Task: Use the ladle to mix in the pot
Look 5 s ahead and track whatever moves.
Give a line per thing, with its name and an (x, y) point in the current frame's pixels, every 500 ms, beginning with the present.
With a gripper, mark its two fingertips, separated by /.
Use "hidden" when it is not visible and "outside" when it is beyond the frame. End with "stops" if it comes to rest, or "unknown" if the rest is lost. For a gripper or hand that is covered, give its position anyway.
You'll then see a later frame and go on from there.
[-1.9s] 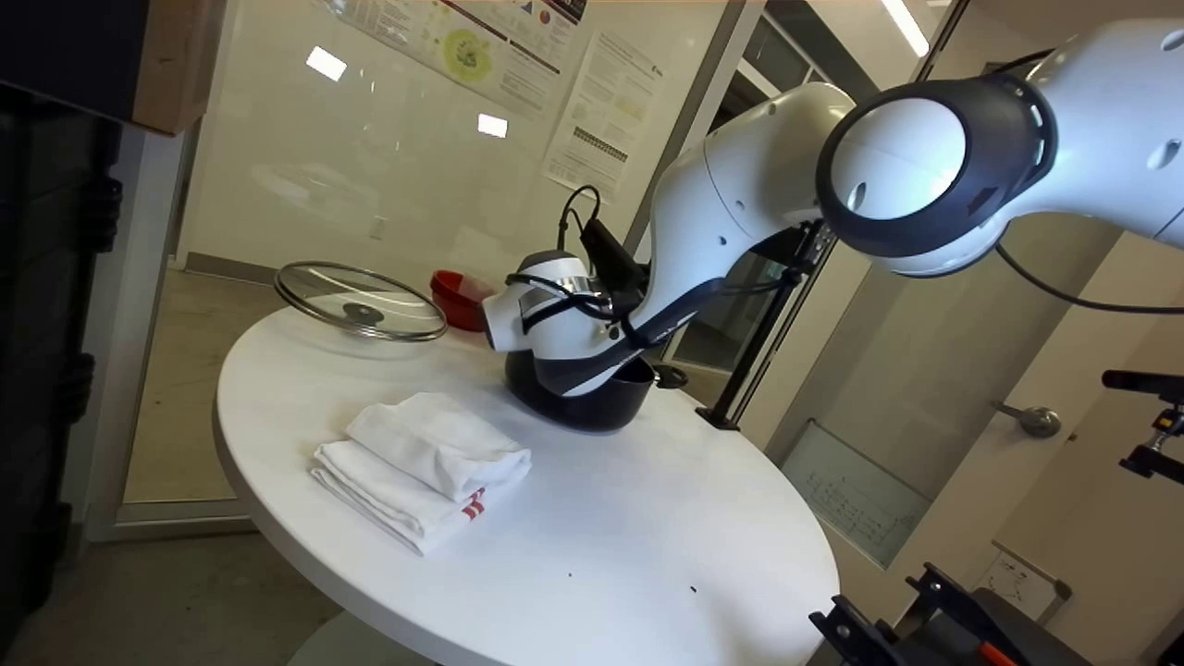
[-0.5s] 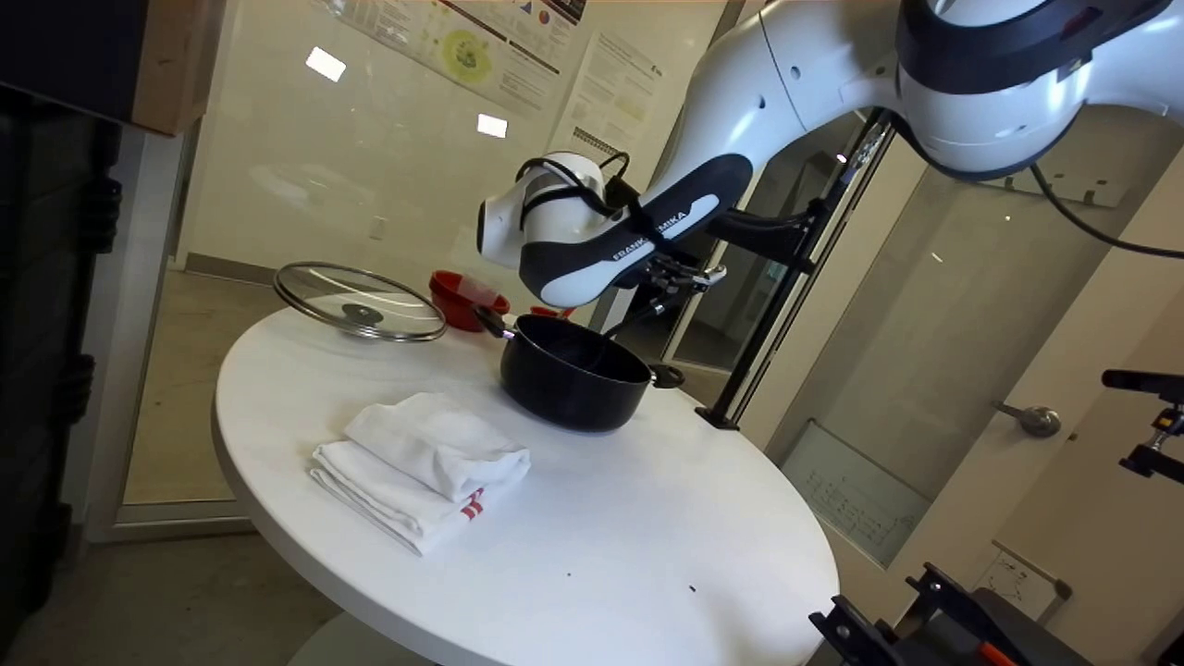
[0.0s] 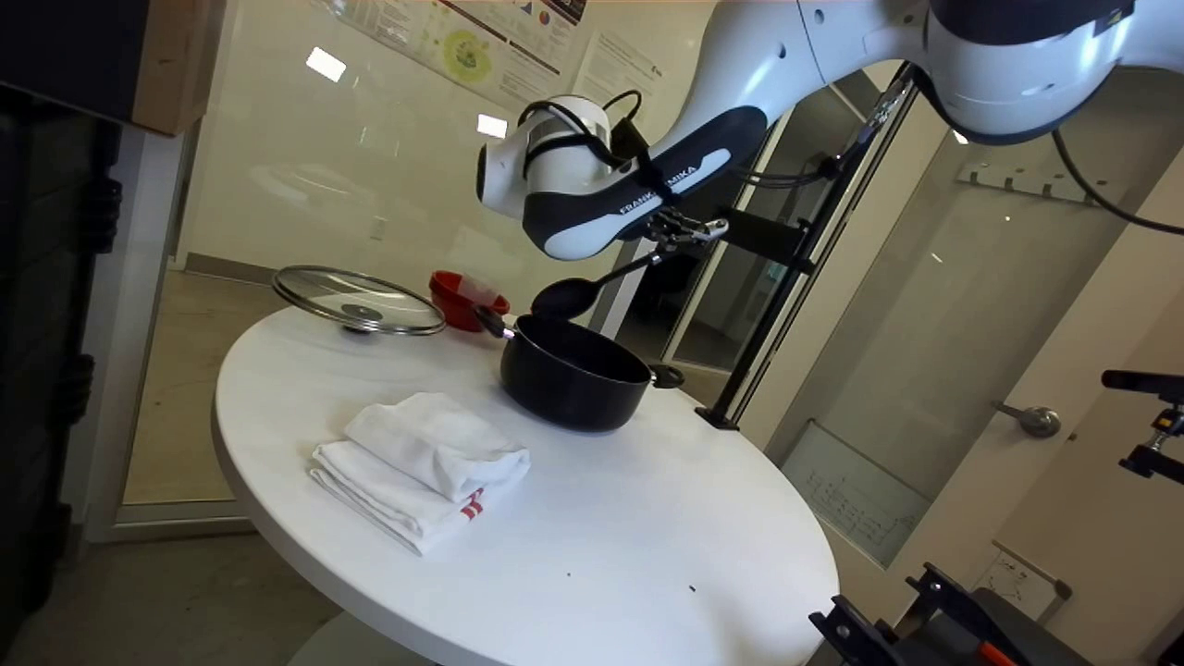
black ladle with silver handle: (625, 268) (618, 272) hidden hidden hidden hidden (659, 350) (654, 357) (648, 366) (643, 371) (636, 361)
gripper: (698, 227)/(706, 239) (682, 217)/(693, 230) (684, 211)/(697, 223) (694, 218)/(708, 231) (708, 247)/(722, 259) (705, 271)/(720, 282) (707, 289)/(721, 297) (709, 312)/(721, 320) (704, 338)/(715, 345) (704, 348)/(713, 355) (695, 338)/(703, 345)

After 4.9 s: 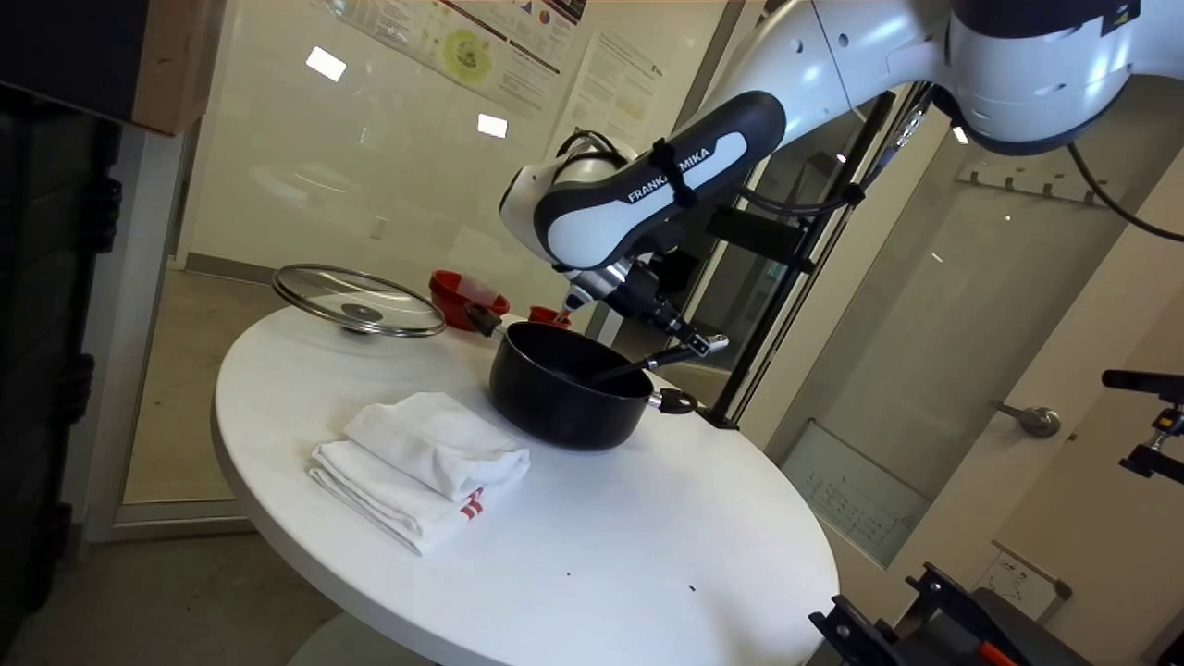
black ladle with silver handle: (638, 366) (630, 347) (635, 329) (638, 319) (629, 326) (623, 350) (629, 380) (633, 393) stops
gripper: (698, 343)/(706, 350) (685, 320)/(692, 328) (689, 284)/(696, 292) (697, 253)/(703, 263) (682, 270)/(690, 279) (678, 311)/(688, 317) (697, 361)/(707, 365) (705, 391)/(715, 394) (687, 382)/(712, 389) (669, 349)/(699, 359) (652, 279)/(685, 294)

